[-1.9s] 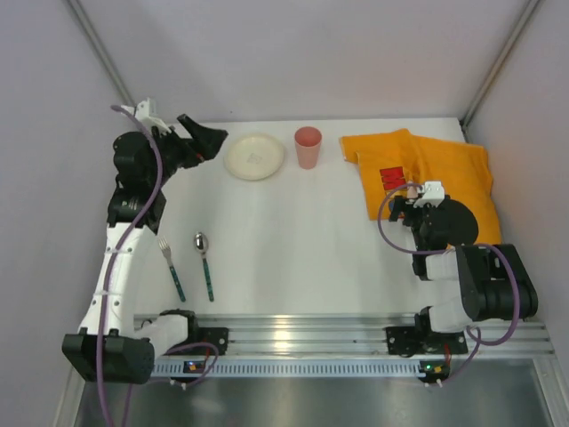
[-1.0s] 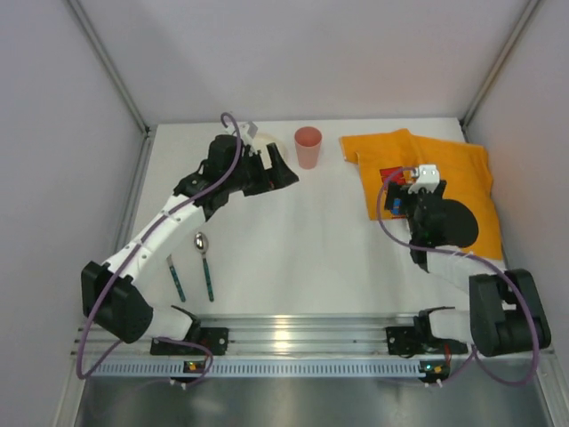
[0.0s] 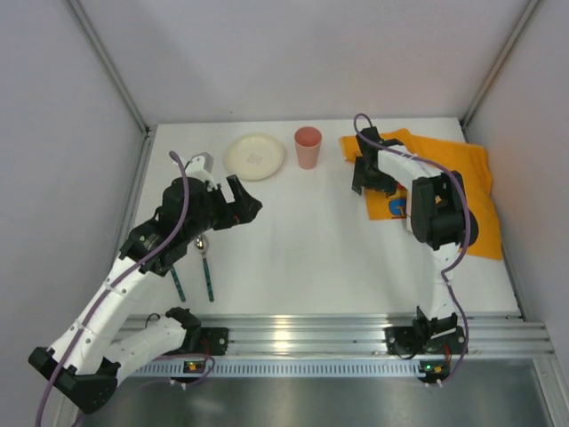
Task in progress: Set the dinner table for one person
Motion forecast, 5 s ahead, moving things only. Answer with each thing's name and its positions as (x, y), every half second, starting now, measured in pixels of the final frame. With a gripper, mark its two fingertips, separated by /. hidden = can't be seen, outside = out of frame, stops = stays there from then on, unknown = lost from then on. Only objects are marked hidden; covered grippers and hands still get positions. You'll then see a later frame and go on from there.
orange Mickey Mouse placemat: (429, 189) (430, 191) (409, 222) (371, 243) (359, 248) (357, 248) (342, 245) (333, 245) stops
robot's left gripper: (231, 210)/(260, 203) (232, 217)/(261, 211) (234, 217)/(263, 212) (208, 222)/(239, 213) (196, 228)/(228, 216) (187, 226)/(218, 211) (180, 230)/(211, 214) (187, 219)/(220, 205) (191, 168)/(217, 152) (225, 157)/(241, 143) (222, 160)/(237, 148)
robot's right gripper: (362, 194)/(386, 196) (377, 205)/(378, 205) (328, 253)/(328, 253) (273, 254)/(273, 254) (284, 260)/(312, 248) (357, 229)/(358, 229) (330, 223)/(330, 223) (320, 223)/(321, 223) (324, 195)/(352, 190) (349, 229)/(378, 225) (343, 213)/(371, 210)

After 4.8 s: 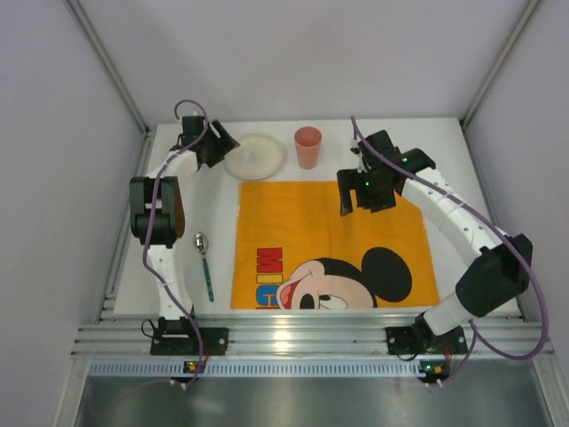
cream plate: (254, 157) (259, 155) (259, 143) (291, 191) (324, 249) (324, 256) stops
pink cup: (308, 147) (308, 147) (308, 147) (308, 147) (308, 147) (308, 147) (308, 147) (308, 147) (361, 146) (394, 168) (391, 194)
robot's left gripper: (223, 157)/(238, 144) (227, 165)/(238, 156) (233, 162)/(233, 162) (270, 181)/(270, 181) (292, 240)/(292, 240) (289, 240)/(303, 241) (273, 204)/(291, 203) (239, 216)/(260, 213) (233, 220)/(256, 216) (223, 246)/(246, 241) (214, 251)/(236, 244)
robot's right gripper: (343, 213)/(371, 210) (343, 213)/(371, 211) (343, 213)/(371, 211) (362, 193)/(394, 196) (373, 197)/(409, 201) (367, 186)/(402, 188) (309, 127)/(337, 130) (316, 143)/(326, 146) (381, 126)/(382, 127) (407, 188)/(409, 188) (403, 193)/(412, 197)

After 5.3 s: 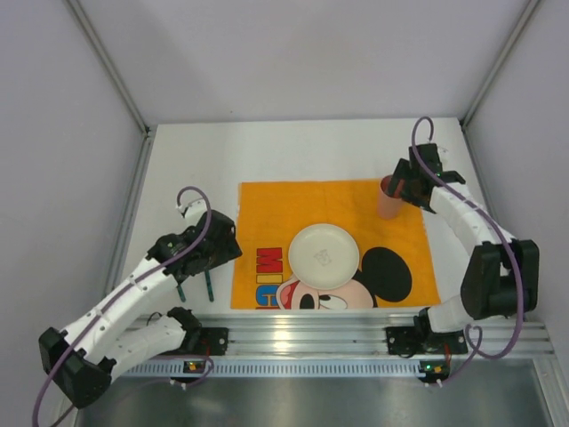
green-handled spoon: (205, 265) (206, 265) (212, 249) (225, 211) (258, 187) (264, 183) (343, 213) (369, 235) (380, 256) stops
robot's left gripper: (211, 259)/(234, 248) (199, 272)/(217, 257) (211, 267)/(211, 266) (228, 214)/(229, 213) (262, 195)/(263, 194) (268, 194)/(271, 192) (248, 217)/(269, 207) (238, 231)/(261, 221) (222, 234)/(246, 222) (155, 258)/(177, 236) (164, 278)/(182, 257)
robot's right gripper: (393, 194)/(423, 205) (408, 181)/(442, 195) (413, 198)/(449, 212) (319, 212)/(343, 208) (267, 234)/(290, 227) (272, 224)/(273, 224) (344, 251)/(345, 251) (366, 267)/(367, 267) (369, 277)/(377, 278) (357, 250)/(382, 253) (351, 249)/(376, 249)

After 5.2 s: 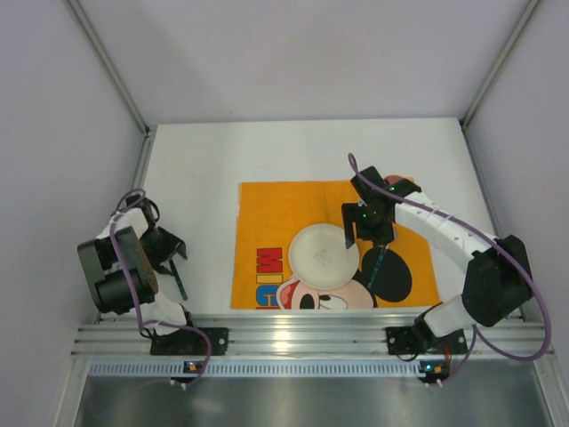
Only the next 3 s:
green-handled fork: (173, 269) (190, 231) (236, 194) (268, 220) (277, 246) stops
robot's left gripper: (172, 275)/(185, 259) (191, 236)/(193, 235) (230, 175)/(232, 174) (270, 236)/(272, 236) (256, 232)/(284, 233) (199, 213)/(230, 214) (190, 214)/(218, 212)
robot's right gripper: (349, 246)/(374, 245) (348, 239)/(372, 238) (346, 228)/(371, 228) (350, 226)/(375, 226) (357, 225)/(388, 225) (370, 212)/(402, 209) (371, 206)/(403, 202)

